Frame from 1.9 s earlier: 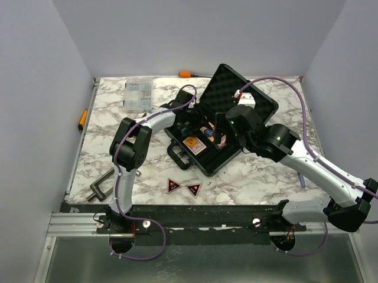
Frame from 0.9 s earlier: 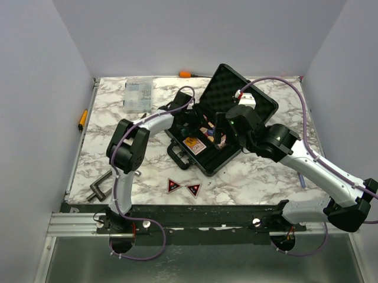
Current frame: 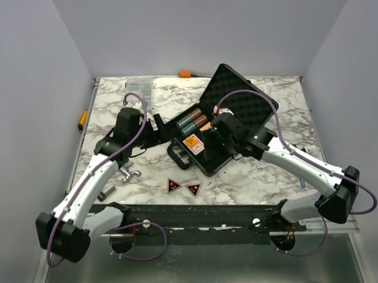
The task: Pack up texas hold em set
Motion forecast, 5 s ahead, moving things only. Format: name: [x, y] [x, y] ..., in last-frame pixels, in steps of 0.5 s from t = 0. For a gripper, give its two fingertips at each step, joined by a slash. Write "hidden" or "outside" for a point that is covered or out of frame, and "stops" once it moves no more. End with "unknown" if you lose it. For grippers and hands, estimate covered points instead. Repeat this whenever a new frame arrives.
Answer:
robot's left gripper: [158, 139]/[173, 135] [129, 154]/[149, 152] [119, 160]/[140, 156] stops
robot's right gripper: [205, 154]/[225, 149] [203, 166]/[222, 163] [198, 179]/[217, 174] [185, 190]/[205, 183] [185, 186]/[206, 183] [184, 185]/[204, 186] [185, 186]/[204, 188] [185, 186]/[203, 188] [187, 183]/[203, 186] stops

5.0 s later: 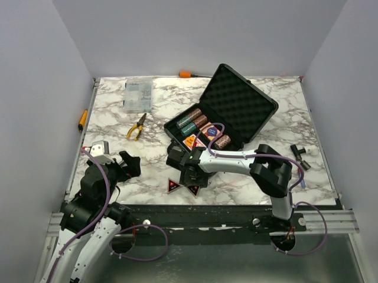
black and red triangular marker: [194, 189] [190, 183] [194, 165] [198, 146] [207, 131] [205, 132] [201, 137] [197, 142] [195, 144] stops
robot's right gripper: [187, 184]/[200, 186] [183, 179]/[196, 180] [176, 164]/[190, 164] [181, 144]/[195, 144] [200, 126]/[213, 126] [200, 123]/[213, 123] [193, 133]/[206, 135] [192, 138]/[204, 140] [190, 139]/[201, 141] [186, 139]/[200, 142] [184, 138]/[202, 141]

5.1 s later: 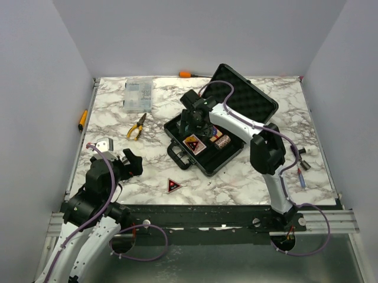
robot's left gripper: [119, 161]/[140, 157] [122, 162]/[143, 157] [144, 170]/[164, 168] [155, 177]/[175, 178] [169, 174]/[188, 177] [165, 182]/[185, 184] [168, 184]/[186, 185] [169, 185]/[185, 185] [168, 186]/[184, 186] stops
robot's right gripper: [184, 136]/[203, 139] [196, 125]/[217, 126] [205, 133]/[225, 133] [209, 137]/[230, 138] [211, 140]/[232, 141] [213, 143]/[234, 145] [215, 146]/[236, 146] [217, 148]/[238, 148] stops

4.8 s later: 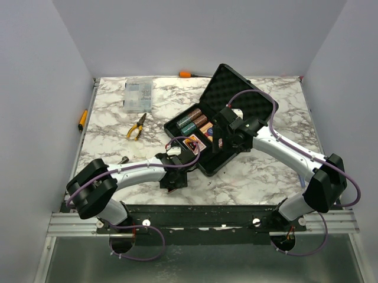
black and red triangular marker: [173, 186] [173, 186] [182, 169] [192, 153] [201, 139] [208, 133] stops
robot's left gripper: [169, 187]/[182, 186] [169, 186]/[182, 186] [177, 173]/[190, 174] [195, 152]/[207, 154] [200, 138]/[212, 140] [205, 131]/[217, 134] [207, 131]/[218, 134] [208, 129]/[219, 131] [207, 129]/[219, 132] [206, 129]/[222, 132] [200, 121]/[218, 124]
robot's right gripper: [217, 150]/[238, 150] [217, 150]/[238, 150] [219, 139]/[240, 139] [235, 114]/[259, 119] [244, 113]/[269, 119] [248, 111]/[273, 118] [245, 113]/[269, 120] [242, 116]/[266, 122] [237, 117]/[262, 122] [233, 119]/[257, 123] [227, 117]/[250, 121]

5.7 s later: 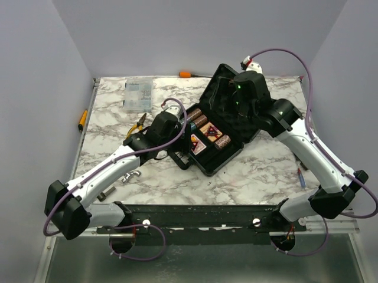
black poker case: [221, 120] [221, 120] [221, 120] [221, 120] [221, 120] [221, 120] [221, 120] [221, 120] [220, 120] [217, 120] [213, 123]
robot's left gripper: [173, 142]/[192, 144] [160, 153]/[179, 154] [157, 165]/[175, 164] [160, 171]/[177, 171] [164, 173]/[179, 174] [168, 175]/[181, 176] [177, 171]/[186, 172] [181, 168]/[190, 170] stops
robot's right gripper: [211, 99]/[234, 102] [222, 68]/[245, 74] [257, 51]/[275, 64] [259, 55]/[274, 68] [262, 64]/[275, 76] [258, 79]/[267, 87] [255, 91]/[257, 93] [254, 91]/[254, 91] [251, 89]/[251, 89] [242, 94]/[242, 94] [234, 101]/[234, 101]

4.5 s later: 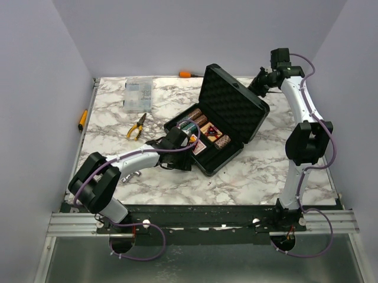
black poker case: [217, 120] [214, 122] [207, 132] [205, 136] stops
robot's left gripper: [182, 167]/[191, 169] [182, 166]/[191, 167] [173, 172]/[183, 172] [166, 180]/[178, 179] [165, 180]/[177, 179] [162, 175]/[173, 174] [156, 166]/[166, 164] [159, 166]/[168, 164] [165, 168]/[172, 165] [171, 162]/[176, 160] [174, 157]/[178, 156]
robot's right gripper: [242, 93]/[242, 93] [234, 100]/[234, 100] [221, 110]/[221, 110] [216, 115]/[220, 117] [202, 119]/[209, 122] [192, 121]/[198, 123] [193, 134]/[196, 134] [192, 137]/[195, 138] stops

